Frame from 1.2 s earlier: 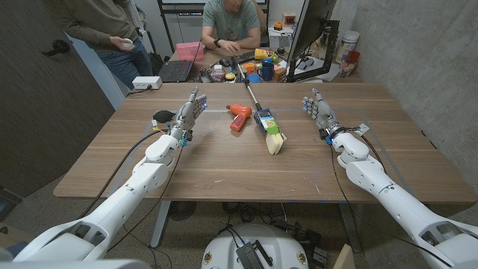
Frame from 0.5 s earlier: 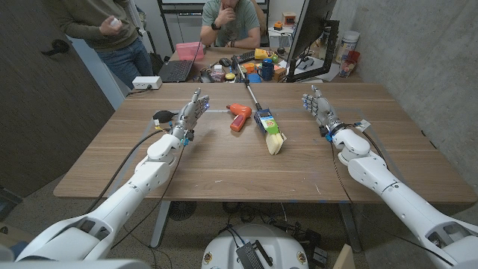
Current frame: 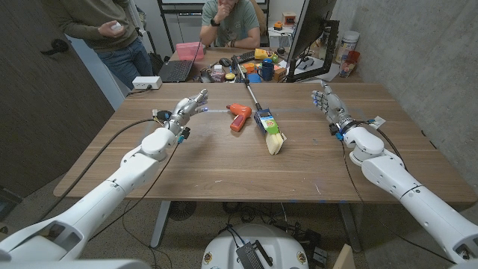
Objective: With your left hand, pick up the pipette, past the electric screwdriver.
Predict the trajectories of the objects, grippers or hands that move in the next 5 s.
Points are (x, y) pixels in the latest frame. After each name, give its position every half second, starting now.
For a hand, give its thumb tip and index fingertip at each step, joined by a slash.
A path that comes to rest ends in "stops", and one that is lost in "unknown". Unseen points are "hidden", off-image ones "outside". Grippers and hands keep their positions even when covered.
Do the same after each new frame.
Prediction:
left robot hand: (205, 90)/(207, 96) (198, 91)/(191, 94) (187, 91)/(177, 91) (175, 90)/(162, 88) (164, 90)/(151, 86) (161, 90)/(150, 87) (158, 91)/(150, 87) (157, 91)/(150, 88) stops
standing person's right hand: (116, 22)/(123, 28) (118, 22)/(124, 28) (118, 22)/(125, 28) (118, 22)/(125, 28) (118, 22)/(125, 28) (118, 22)/(125, 28) (118, 22)/(125, 28) (115, 22)/(122, 28) (109, 22)/(116, 28) (91, 28)/(99, 34) (56, 46)/(63, 55)

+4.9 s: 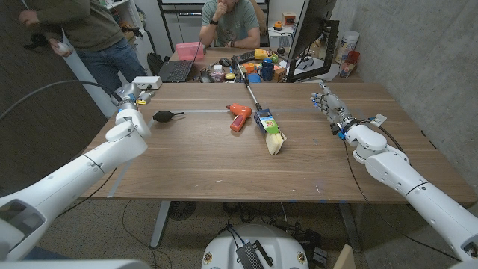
left robot hand: (154, 93)/(149, 90) (157, 95)/(149, 91) (164, 97)/(152, 93) (169, 102)/(155, 98) (168, 106)/(154, 102) (167, 110)/(154, 107) (166, 110)/(153, 107) (165, 106)/(152, 101) (164, 101)/(152, 95) (160, 87)/(148, 80) (155, 67)/(142, 59)
right robot hand: (320, 83)/(311, 94) (321, 86)/(312, 96) (323, 89)/(314, 99) (320, 87)/(313, 98) (320, 84)/(312, 95) (319, 81)/(312, 93) (318, 79)/(312, 91) (319, 79)/(313, 91) (320, 79)/(313, 91) (321, 77)/(315, 89) (323, 74)/(316, 86)
standing person's right hand: (58, 44)/(65, 54) (46, 54)/(55, 62) (48, 53)/(57, 62) (45, 53)/(54, 62) (43, 53)/(52, 62) (41, 53)/(51, 62) (41, 53)/(50, 62) (42, 52)/(51, 62) (43, 52)/(52, 61) (56, 50)/(64, 60) (77, 47)/(84, 57)
standing person's left hand: (25, 23)/(19, 21) (22, 28)/(16, 24) (27, 31)/(21, 27) (26, 31)/(20, 27) (26, 31)/(20, 27) (26, 31)/(21, 27) (27, 31)/(22, 27) (29, 30)/(24, 26) (31, 30)/(26, 26) (51, 33)/(50, 34) (82, 39)/(88, 49)
seated person's right hand: (224, 6)/(220, 2) (225, 7)/(221, 3) (226, 7)/(223, 3) (226, 7)/(223, 3) (226, 7)/(223, 3) (226, 7)/(223, 3) (227, 13)/(225, 11) (230, 29)/(230, 31) (233, 45)/(236, 50) (234, 52)/(238, 58) (234, 52)/(238, 58)

